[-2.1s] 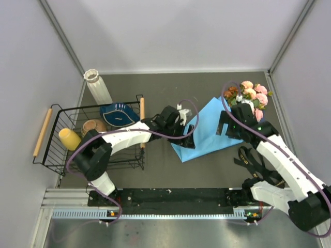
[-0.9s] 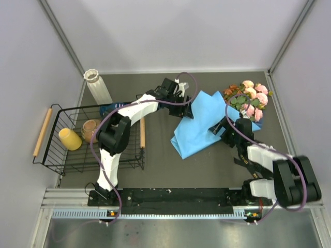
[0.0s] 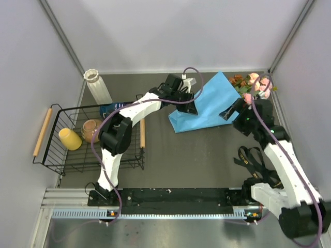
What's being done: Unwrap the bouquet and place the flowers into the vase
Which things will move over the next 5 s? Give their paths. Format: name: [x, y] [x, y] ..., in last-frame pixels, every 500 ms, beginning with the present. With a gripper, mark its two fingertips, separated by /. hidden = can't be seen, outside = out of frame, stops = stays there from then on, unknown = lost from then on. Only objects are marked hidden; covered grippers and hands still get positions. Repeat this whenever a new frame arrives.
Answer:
blue wrapping paper: [212, 104] [218, 126] [219, 132] [219, 132] [215, 128] [209, 124] [209, 126] [209, 127] [209, 127] stops
robot's left gripper: [196, 114]/[198, 115] [196, 158]/[205, 163] [190, 130]/[199, 134] [179, 126]/[190, 130] [176, 129]/[187, 133] [173, 137]/[185, 141] [171, 134]/[182, 139] [168, 133]/[180, 139] [166, 133]/[178, 138] stops
robot's right gripper: [221, 114]/[234, 125] [235, 95]/[251, 105] [208, 131]/[220, 140] [202, 115]/[211, 124] [195, 89]/[204, 93] [173, 71]/[183, 73] [198, 96]/[209, 102] [173, 120]/[182, 123] [161, 135]/[172, 136] [169, 126]/[178, 125] [162, 138]/[169, 140]

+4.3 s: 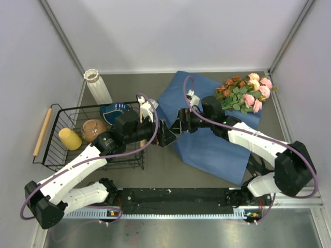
small pink rose stem: [229, 107] [229, 107] [229, 107] [229, 107] [229, 107] [223, 103] [203, 90] [188, 83] [182, 87] [178, 89] [169, 76]
robot's left gripper: [166, 133]/[178, 138] [165, 134]/[177, 138] [168, 134]/[181, 138] [169, 135]/[181, 139] [169, 135]/[181, 139] [169, 135]/[181, 140] [171, 115]/[179, 116] [168, 81]/[174, 84] [177, 88]/[181, 90] [181, 86]/[182, 87] [175, 75]/[175, 75]
robot's right gripper: [168, 131]/[178, 129] [160, 138]/[166, 140] [198, 109]/[203, 113] [212, 110]/[216, 116] [214, 111]/[215, 112] [220, 104]/[220, 104] [212, 99]/[212, 99] [183, 113]/[183, 113] [180, 118]/[180, 118] [178, 121]/[178, 121] [183, 111]/[195, 105]

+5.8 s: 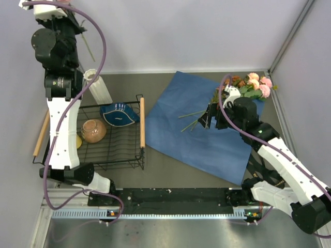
small pink rose stem: [70, 13] [65, 20] [66, 30] [71, 41] [75, 49] [77, 56] [77, 61] [79, 63] [81, 66] stops
robot's left gripper: [66, 3]/[66, 3] [57, 11]/[57, 11] [66, 23]/[66, 23] [71, 36]/[71, 36] [76, 45]/[76, 45] [79, 52]/[79, 52] [79, 57]/[79, 57] [79, 58]/[79, 58] [83, 62]/[83, 62] [81, 62]/[83, 61] [79, 66]/[88, 61]

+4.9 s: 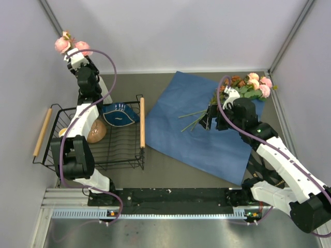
small pink rose stem: [81, 65] [86, 62] [89, 57] stops
large pink rose stem: [235, 99] [235, 99] [235, 99] [235, 99] [235, 99] [235, 99] [235, 99] [243, 86] [234, 75] [192, 73] [188, 76]
robot's left gripper: [79, 65]/[87, 61] [77, 72]/[94, 63] [82, 76]/[99, 67] [119, 80]/[133, 77] [179, 110]/[189, 114] [176, 113]/[187, 118] [173, 111]/[184, 118] [172, 112]/[183, 118] [172, 95]/[181, 99] [182, 91]/[184, 93] [187, 93]/[188, 94]
robot's right gripper: [200, 121]/[215, 119] [200, 122]/[215, 121] [200, 123]/[215, 121] [210, 115]/[224, 120] [228, 110]/[234, 118] [229, 100]/[231, 105] [230, 101]/[231, 103] [231, 101]/[231, 101] [239, 76]/[239, 76] [188, 98]/[188, 98] [183, 106]/[183, 106]

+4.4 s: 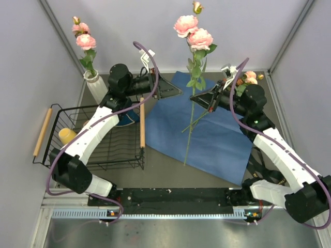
large pink rose stem: [193, 72] [189, 76] [178, 75] [139, 53] [86, 29] [61, 22] [56, 23] [60, 28] [69, 39] [73, 46] [78, 53]
robot's left gripper: [181, 90]/[183, 92] [186, 93]/[187, 95] [189, 93]/[189, 94] [180, 86]/[180, 86] [96, 33]/[96, 33] [63, 28]/[63, 28] [56, 21]/[56, 21] [62, 27]/[62, 27] [70, 39]/[70, 39] [73, 49]/[73, 49] [79, 58]/[79, 58]
robot's right gripper: [190, 97]/[190, 97] [183, 105]/[183, 105] [183, 107]/[183, 107] [183, 109]/[192, 102] [191, 109]/[205, 104] [192, 109]/[205, 104] [192, 110]/[205, 105] [193, 113]/[206, 108] [193, 114]/[206, 110] stops

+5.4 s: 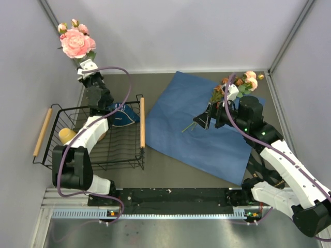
peach rose stem: [228, 98] [228, 98] [228, 98] [228, 98] [228, 98] [228, 98] [231, 97] [229, 92] [208, 86] [193, 84] [193, 87]
robot's left gripper: [82, 64]/[82, 64] [79, 66]/[81, 65] [77, 80]/[95, 71] [126, 91]/[140, 90] [192, 118]/[201, 127] [188, 120]/[197, 130] [187, 116]/[197, 127] [186, 106]/[196, 116] [196, 101]/[198, 107] [195, 98]/[199, 104] [199, 98]/[199, 98]
robot's right gripper: [194, 118]/[207, 113] [194, 118]/[207, 114] [194, 119]/[207, 115] [212, 106]/[225, 114] [223, 103]/[227, 107] [225, 99]/[227, 101] [226, 99]/[226, 99] [245, 74]/[245, 74] [196, 102]/[196, 102] [195, 108]/[195, 108] [193, 112]/[193, 111]

